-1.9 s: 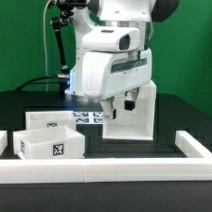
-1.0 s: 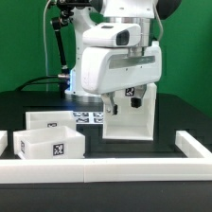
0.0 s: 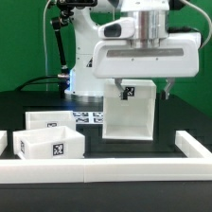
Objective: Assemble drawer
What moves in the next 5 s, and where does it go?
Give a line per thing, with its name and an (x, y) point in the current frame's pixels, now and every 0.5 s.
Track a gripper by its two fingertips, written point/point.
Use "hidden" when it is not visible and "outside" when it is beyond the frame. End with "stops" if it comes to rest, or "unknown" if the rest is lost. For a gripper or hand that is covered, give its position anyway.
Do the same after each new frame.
white drawer housing: (130, 109) (130, 109) (130, 109) (130, 109) (130, 109) (129, 110) (129, 112) (129, 113) (130, 116) (131, 120) (132, 123)
gripper: (130, 96)/(163, 96) (135, 76)/(167, 75) (134, 75)/(165, 75) (139, 85)/(168, 84) (141, 92)/(167, 91) (152, 91)/(156, 91) (153, 91)/(155, 91) (153, 94)/(155, 94) (161, 102)/(162, 101) (160, 104)/(162, 104) (163, 103)/(165, 103)

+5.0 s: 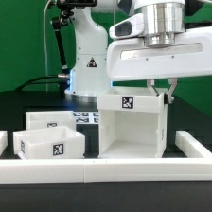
white drawer housing: (132, 123) (136, 123) (149, 121) (159, 122) (166, 125) (168, 127) (168, 129) stops
gripper: (163, 103)/(165, 103) (164, 102)/(166, 102) (169, 100)/(170, 100) (171, 100)/(172, 100) (176, 104)/(176, 104) (178, 108)/(179, 108) (174, 107)/(184, 107) (162, 84)/(191, 77) (161, 81)/(193, 74) (141, 83)/(180, 77) (135, 83)/(169, 79)

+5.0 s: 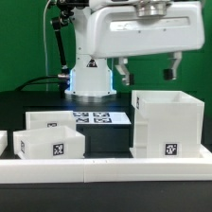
white drawer with knob: (49, 144) (49, 144) (49, 144) (49, 144) (49, 144) (49, 144) (49, 144) (49, 144) (55, 143) (64, 139) (74, 138)
gripper: (135, 83)/(169, 79) (93, 88)/(125, 84) (91, 89)/(123, 85) (66, 107)/(97, 103) (59, 123)/(88, 119) (55, 133)/(83, 128) (55, 146)/(83, 140) (61, 145)/(78, 142) (72, 143)/(73, 142) (79, 137)/(81, 136) (83, 135)/(85, 135)

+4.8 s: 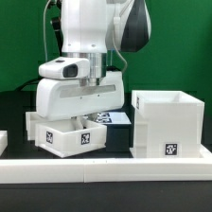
white drawer with knob: (71, 137) (80, 139) (89, 141) (98, 143) (100, 144) (101, 145) (102, 146) (106, 148) (112, 149) (116, 149) (120, 149)
gripper: (83, 135)/(85, 134) (85, 134)/(86, 134) (81, 134)/(81, 134) (85, 138)/(86, 137) (90, 140)/(90, 139) (93, 140)/(93, 140) (87, 141)/(86, 140) (92, 143)/(92, 142) (93, 144)/(93, 143) (100, 145)/(100, 144) (104, 145)/(104, 144)

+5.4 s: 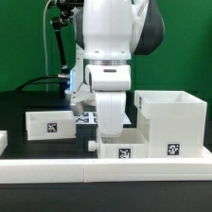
white drawer with knob: (122, 149) (123, 149) (123, 149) (124, 149) (123, 149) (123, 150) (124, 150) (129, 150) (130, 150) (132, 151) (134, 151)
gripper: (106, 145)/(106, 144) (107, 145)/(107, 144) (106, 145)/(106, 144) (108, 145)/(108, 144) (107, 145)/(107, 144) (107, 144)/(107, 144) (108, 145)/(108, 144) (111, 144)/(111, 144) (111, 145)/(111, 144) (115, 146)/(114, 145) (115, 148)/(114, 144)

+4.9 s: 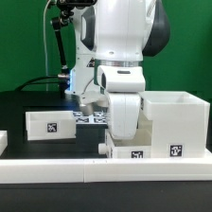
white drawer with knob: (134, 151) (134, 151) (134, 151) (134, 151) (134, 151) (135, 151) (137, 151) (161, 150) (166, 150) stops
gripper: (115, 146)/(114, 146) (122, 144)/(118, 135) (110, 121)/(106, 113) (85, 130)/(82, 121) (82, 152)/(79, 140) (105, 158)/(99, 145) (109, 159)/(103, 145) (137, 158)/(126, 145) (137, 159)/(126, 145) (95, 149)/(91, 137) (74, 122)/(75, 115)

